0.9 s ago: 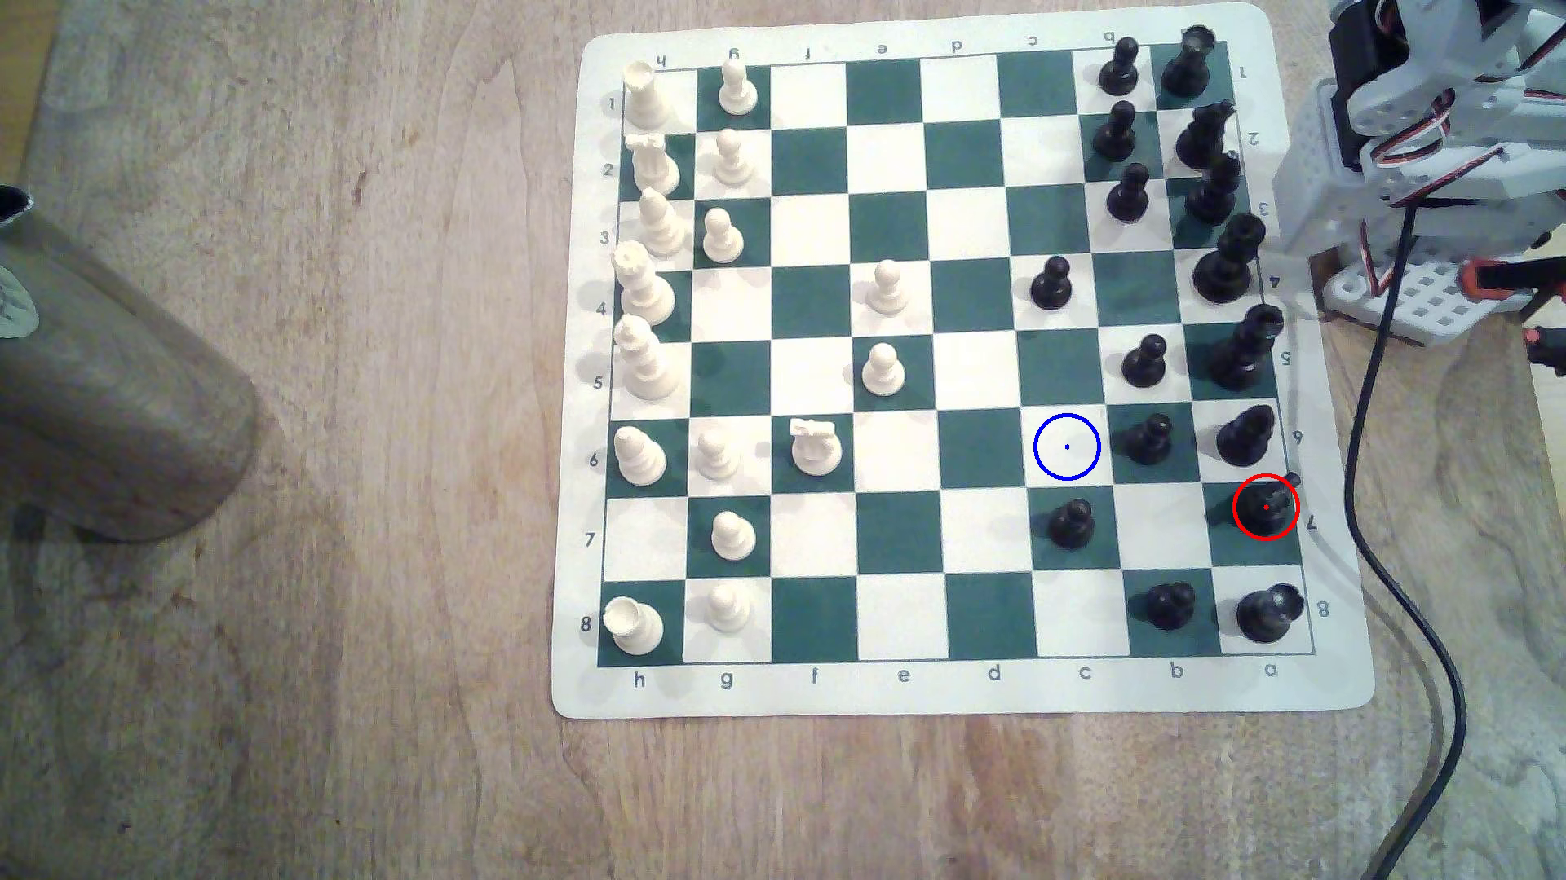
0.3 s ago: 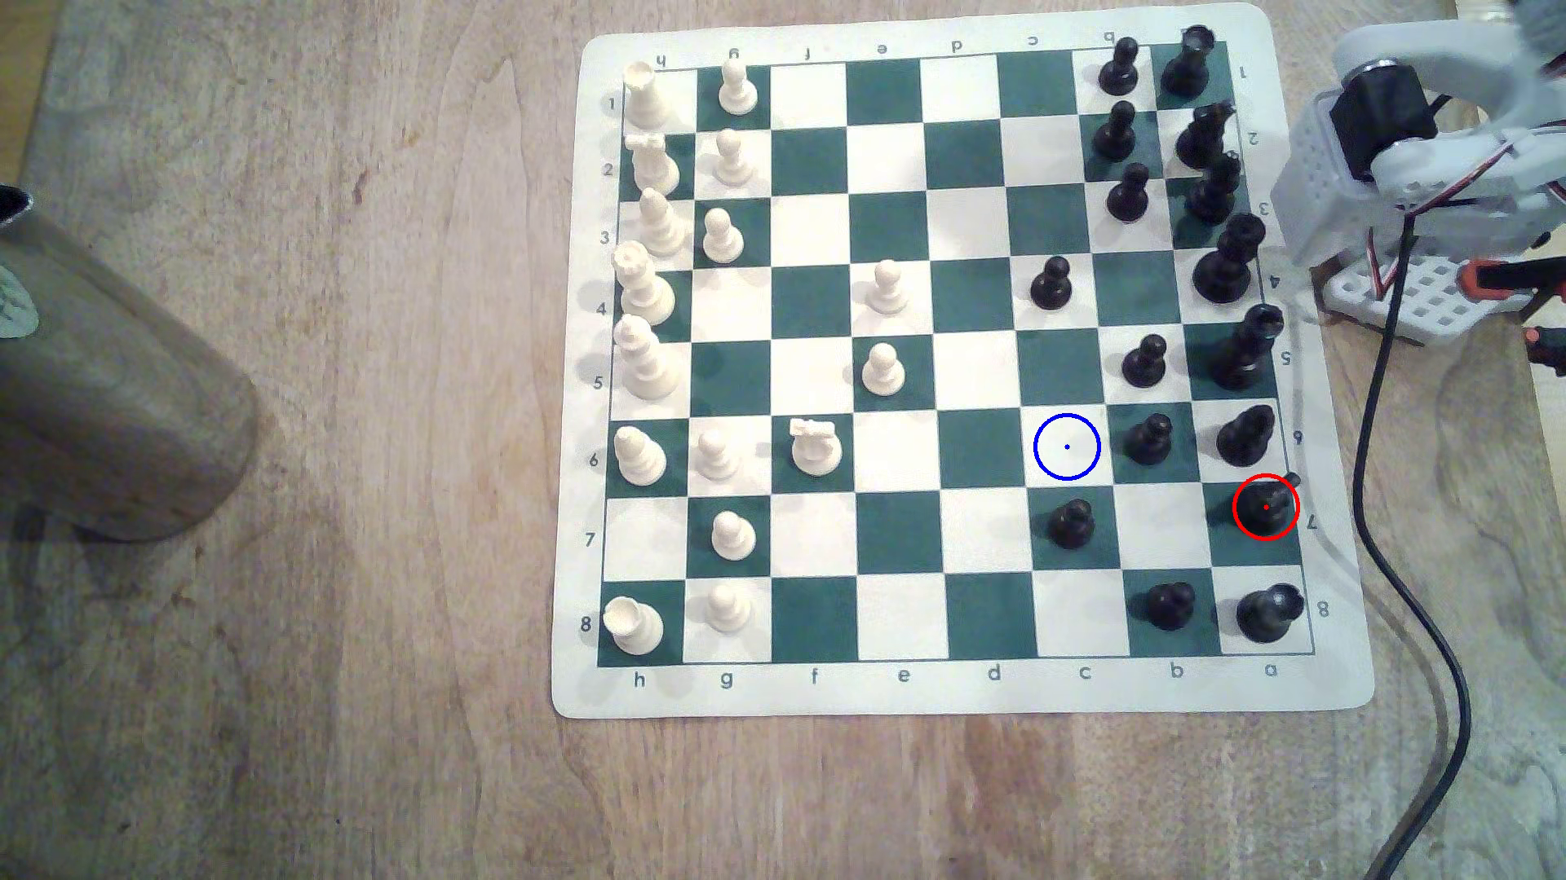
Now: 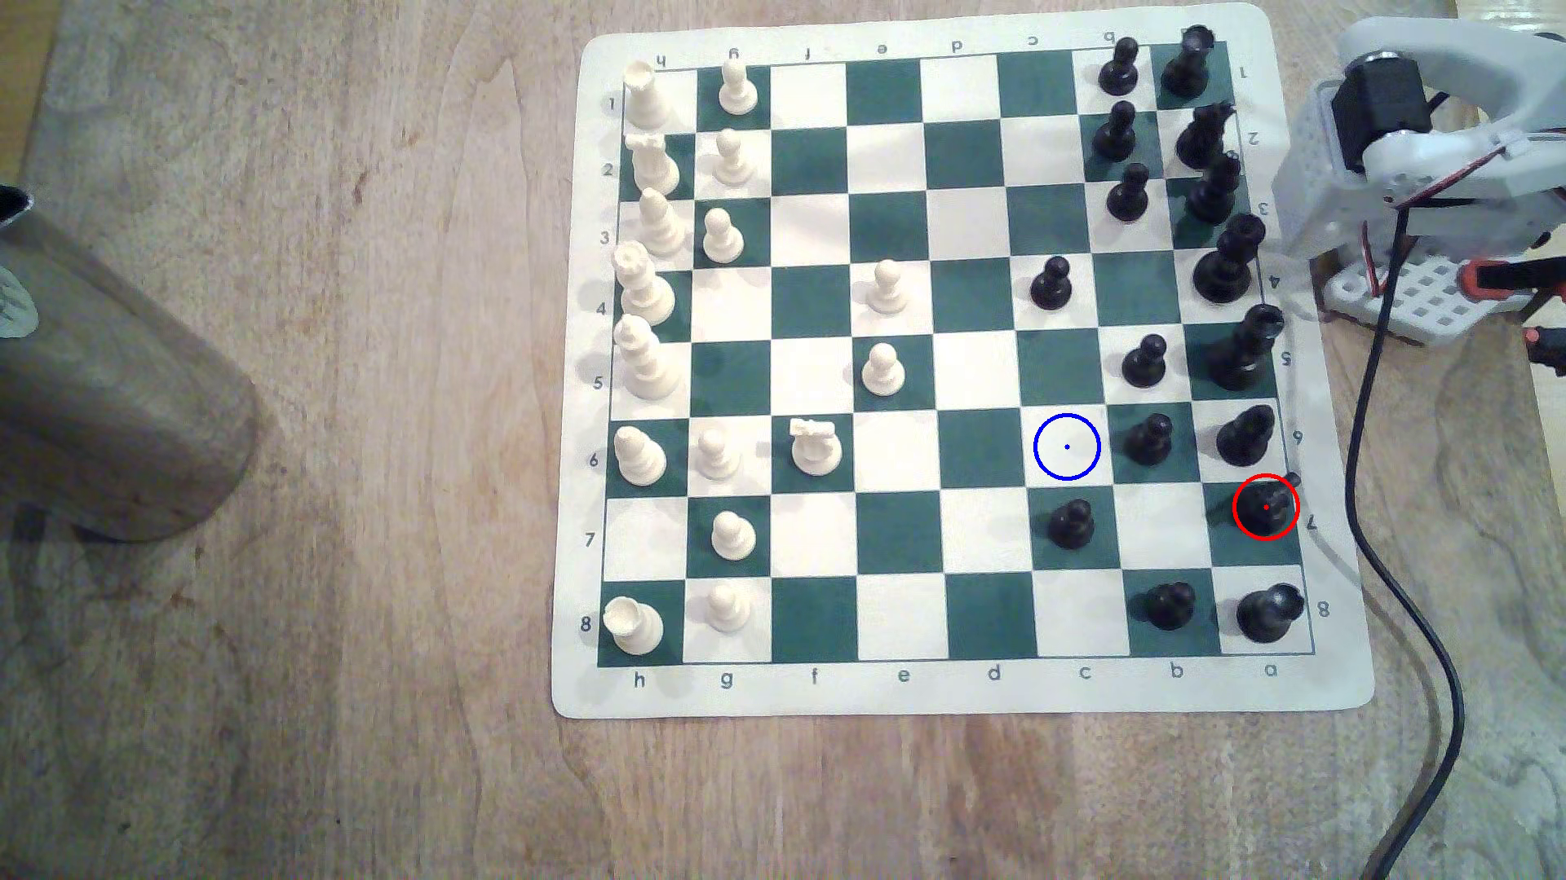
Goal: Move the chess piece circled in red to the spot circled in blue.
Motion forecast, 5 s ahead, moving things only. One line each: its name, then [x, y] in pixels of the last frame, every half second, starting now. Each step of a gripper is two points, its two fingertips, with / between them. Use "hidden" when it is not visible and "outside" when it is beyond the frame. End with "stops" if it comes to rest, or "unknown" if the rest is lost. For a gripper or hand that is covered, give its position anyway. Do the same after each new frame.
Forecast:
black knight chess piece: [1265, 506] [1265, 506] [1265, 506] [1265, 506] [1265, 506] [1265, 506] [1265, 506] [1264, 505] [1260, 498] [1255, 491] [1225, 478]
gripper: outside [1192, 39]/[1192, 39] [1261, 331]/[1239, 316] [1280, 423]/[1259, 406] [1308, 478]/[1258, 443] [1313, 519]/[1280, 497] [1278, 532]/[1251, 512] [1275, 525]/[1251, 507] [1287, 524]/[1268, 510] [1296, 524]/[1289, 520] [1211, 493]/[1204, 488]

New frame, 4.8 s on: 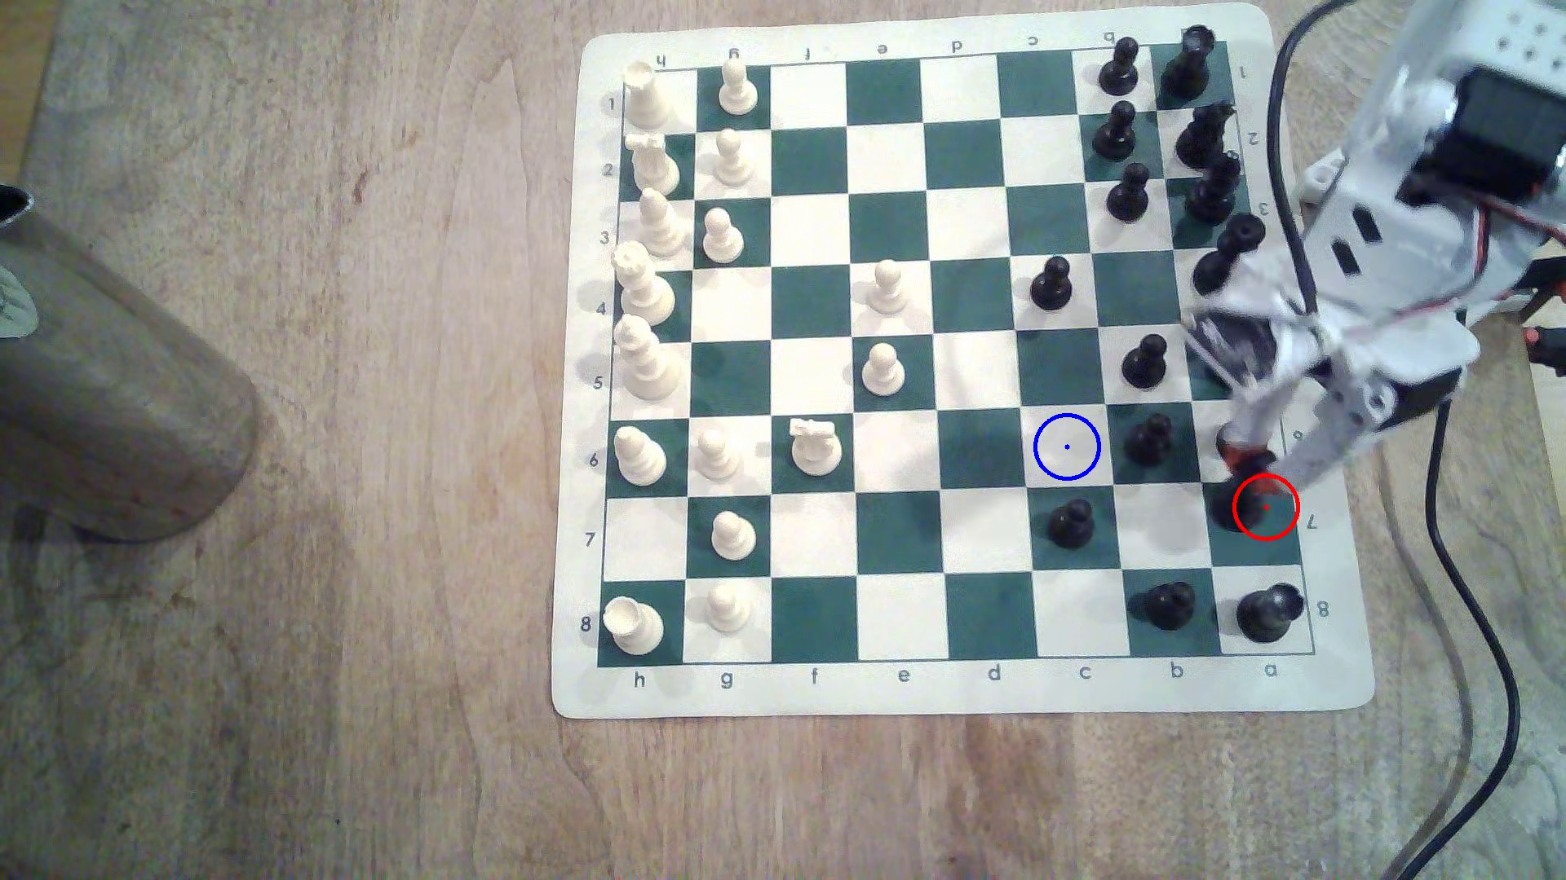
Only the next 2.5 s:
black knight chess piece: [1253, 486] [1184, 465] [1115, 443] [1073, 430] stops
gripper: [1274, 512]/[1267, 506] [1133, 473]/[1127, 467] [1085, 461]/[1080, 455] [1073, 452]/[1069, 446] stops

